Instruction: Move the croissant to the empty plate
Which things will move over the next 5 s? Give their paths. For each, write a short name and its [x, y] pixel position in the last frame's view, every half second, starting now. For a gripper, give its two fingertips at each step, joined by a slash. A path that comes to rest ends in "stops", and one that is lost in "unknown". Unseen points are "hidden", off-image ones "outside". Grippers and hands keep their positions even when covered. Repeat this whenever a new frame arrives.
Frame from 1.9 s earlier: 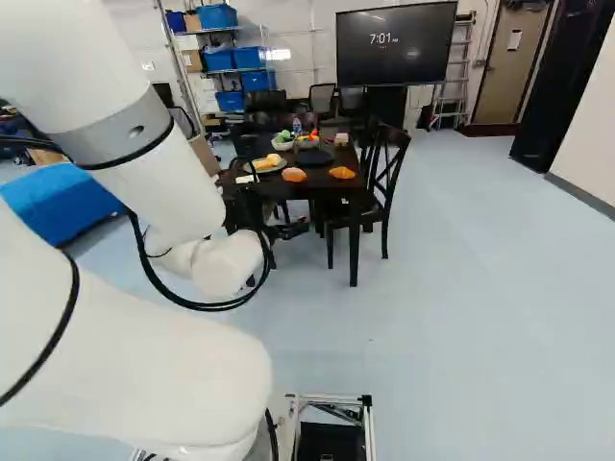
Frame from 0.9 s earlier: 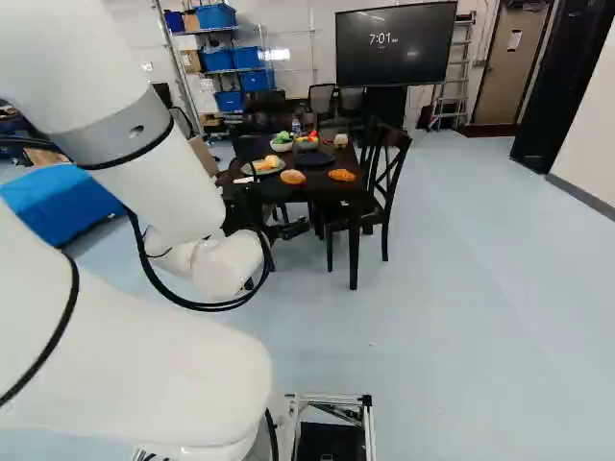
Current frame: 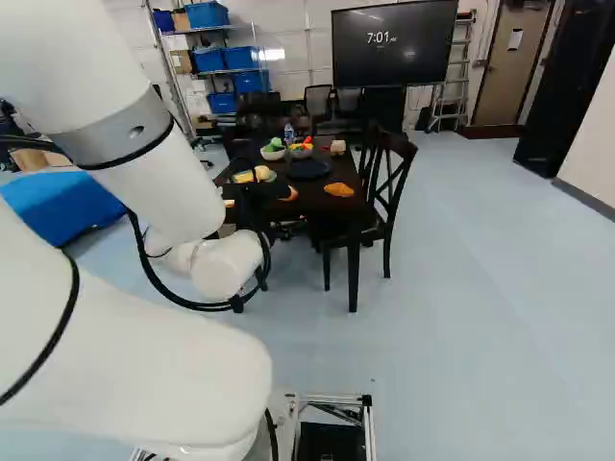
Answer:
golden croissant: [339, 189] [338, 197] [337, 206] [336, 214] [334, 225] [333, 237] [332, 243] stops
black gripper with orange fingertips: [308, 229]/[306, 219] [308, 229]/[306, 219] [308, 229]/[306, 219] [308, 229]/[306, 219] [308, 229]/[306, 219] [308, 229]/[306, 219] [308, 229]/[306, 219] [310, 227]/[307, 218] [315, 224]/[311, 214] [326, 217]/[321, 207] [334, 211]/[328, 200]

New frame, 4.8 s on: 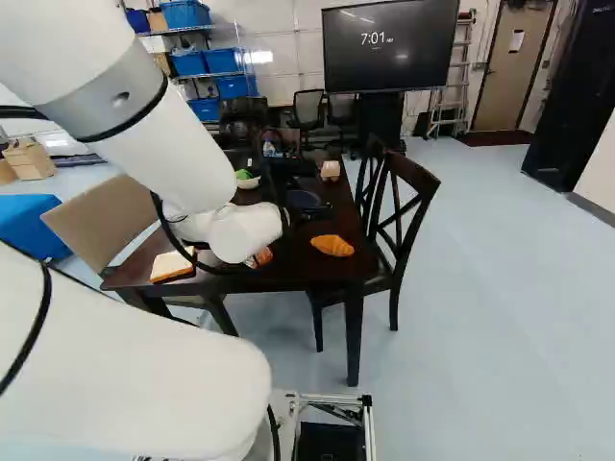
black gripper with orange fingertips: [332, 212]/[327, 202] [336, 209]/[329, 197] [341, 206]/[332, 192] [340, 207]/[330, 191] [337, 211]/[326, 192] [333, 216]/[321, 193] [328, 220]/[317, 194] [322, 225]/[313, 195] [323, 225]/[313, 194] [331, 223]/[322, 193] [329, 227]/[324, 197]

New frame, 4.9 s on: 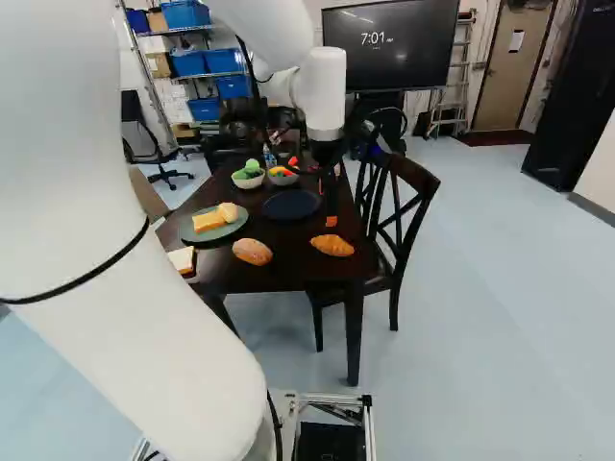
black gripper with orange fingertips: [331, 226]/[323, 195] [325, 232]/[328, 203] [319, 238]/[333, 212] [316, 243]/[336, 218] [317, 247]/[336, 222] [318, 251]/[336, 225] [319, 252]/[336, 227] [321, 249]/[336, 228] [323, 246]/[336, 229] [325, 243]/[335, 230] [327, 242]/[335, 230]

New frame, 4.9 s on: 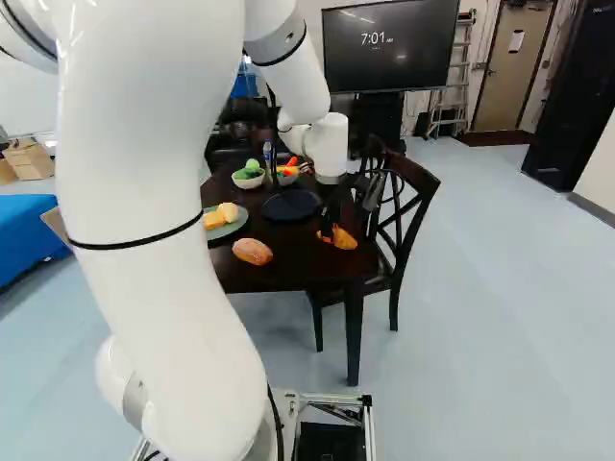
golden croissant: [337, 238] [337, 238] [337, 229] [335, 218] [327, 207] [318, 200] [310, 194] [303, 189] [297, 187] [296, 190] [295, 195]
black gripper with orange fingertips: [327, 242]/[335, 230] [327, 242]/[335, 230] [326, 234]/[335, 222] [324, 223]/[333, 211] [316, 211]/[324, 200] [308, 204]/[315, 194] [300, 198]/[308, 188] [295, 193]/[302, 183] [289, 191]/[296, 181] [288, 194]/[295, 184] [288, 199]/[294, 189]

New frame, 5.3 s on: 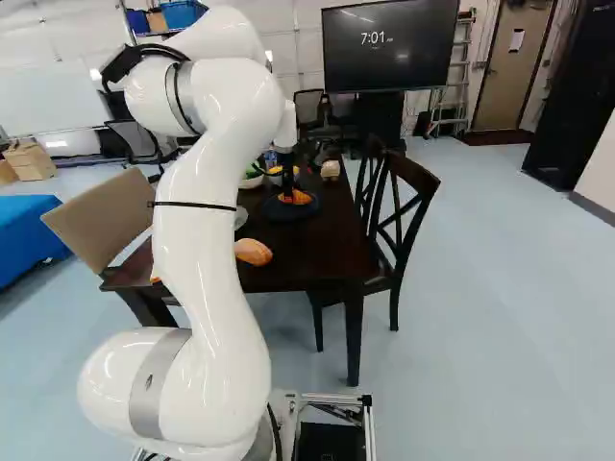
golden croissant: [295, 198] [295, 198] [295, 199] [295, 200] [295, 200] [295, 200] [295, 200] [296, 198] [302, 191] [308, 184] [314, 178]
black gripper with orange fingertips: [287, 202]/[294, 192] [284, 201]/[292, 187] [281, 201]/[290, 182] [278, 201]/[287, 178] [274, 195]/[283, 171] [271, 189]/[278, 165] stops

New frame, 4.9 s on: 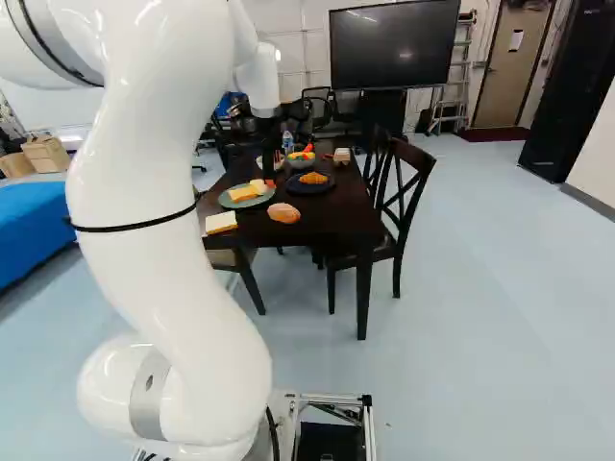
black gripper with orange fingertips: [271, 188]/[278, 164] [271, 188]/[278, 164] [271, 188]/[278, 164] [274, 191]/[279, 167] [281, 196]/[285, 173] [289, 203]/[292, 181] [297, 210]/[298, 190] [304, 217]/[303, 199] [307, 220]/[305, 205] [309, 224]/[306, 212] [309, 227]/[306, 217]

